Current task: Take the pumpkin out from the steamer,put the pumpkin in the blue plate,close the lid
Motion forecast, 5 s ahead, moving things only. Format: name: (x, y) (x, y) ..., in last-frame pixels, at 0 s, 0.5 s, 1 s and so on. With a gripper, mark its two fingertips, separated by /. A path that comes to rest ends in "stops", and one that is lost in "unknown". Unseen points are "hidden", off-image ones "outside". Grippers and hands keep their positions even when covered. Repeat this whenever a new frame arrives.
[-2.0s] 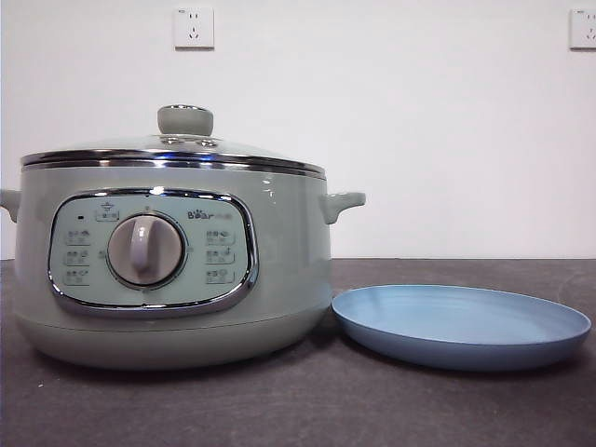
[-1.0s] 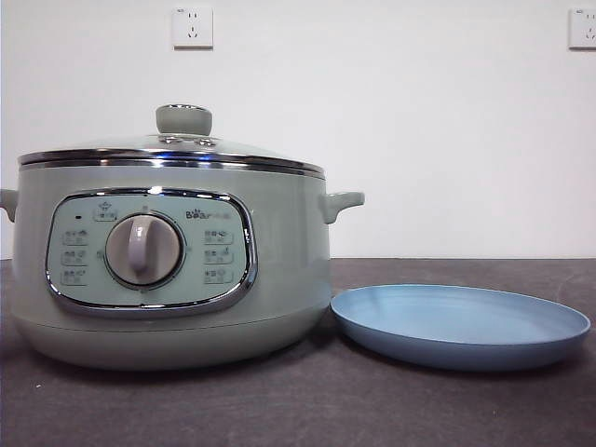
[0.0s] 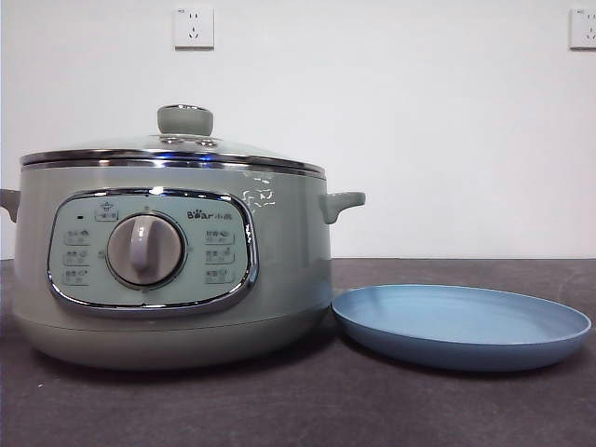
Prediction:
glass steamer lid with knob: (174, 150) (174, 150) (174, 150) (174, 150) (174, 150) (174, 150) (174, 140) (138, 28) hidden hidden hidden
left gripper: outside outside (63, 21)/(100, 3) (139, 73)/(190, 38) (168, 128)/(222, 114) (168, 133)/(215, 127) (170, 129)/(217, 124) outside outside outside outside
right gripper: outside outside (560, 0)/(579, 17) (564, 0)/(584, 23) (569, 0)/(589, 30) (570, 0)/(590, 31) (574, 0)/(592, 36) (541, 0)/(567, 29) (379, 0)/(435, 67) (226, 44)/(308, 99) (145, 183)/(230, 189)

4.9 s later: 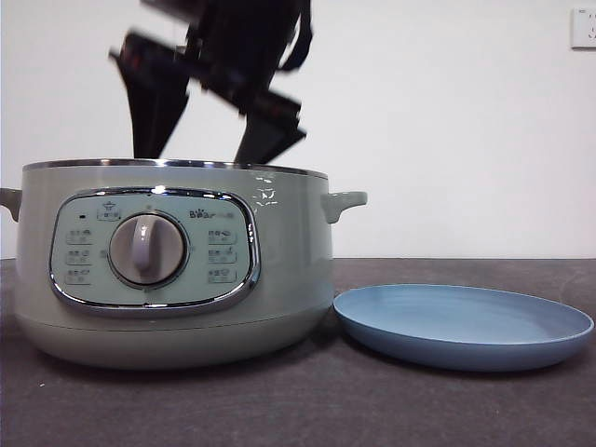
glass steamer lid with knob: hidden hidden hidden hidden hidden hidden hidden (129, 68) (171, 125) (176, 148) (176, 150)
small orange pumpkin: hidden hidden (340, 93) (535, 98) (446, 226) (455, 274) (460, 301) stops
left gripper: outside outside outside outside outside outside outside (156, 58)/(204, 60) (169, 99)/(217, 99) (171, 129)/(219, 127) (164, 116)/(220, 112)
right gripper: (144, 173)/(231, 179) (150, 248)/(229, 256) (292, 98)/(374, 93) (479, 124)/(564, 94) (394, 233)/(482, 219) (399, 277)/(489, 263) (409, 205)/(496, 207) (430, 69)/(515, 90) (440, 53)/(526, 74) (441, 54)/(527, 75) (444, 56)/(530, 78)

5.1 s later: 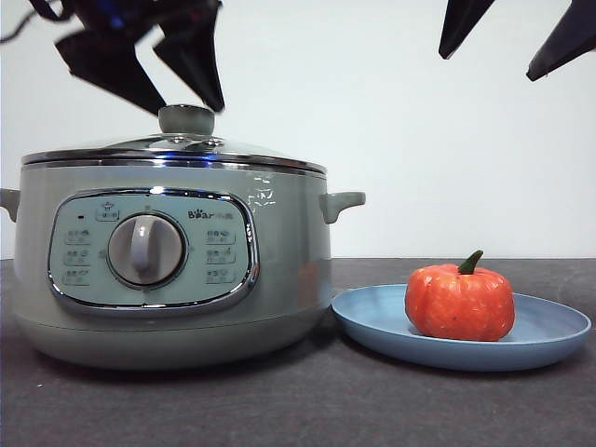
left gripper: (163, 114)/(221, 110) (96, 9)/(145, 0) (1, 37)/(0, 0) outside outside outside outside outside outside outside outside
right gripper: (444, 57)/(531, 78) (444, 0)/(521, 4) (530, 0)/(565, 23) (594, 0)/(594, 62) outside outside outside outside outside outside outside

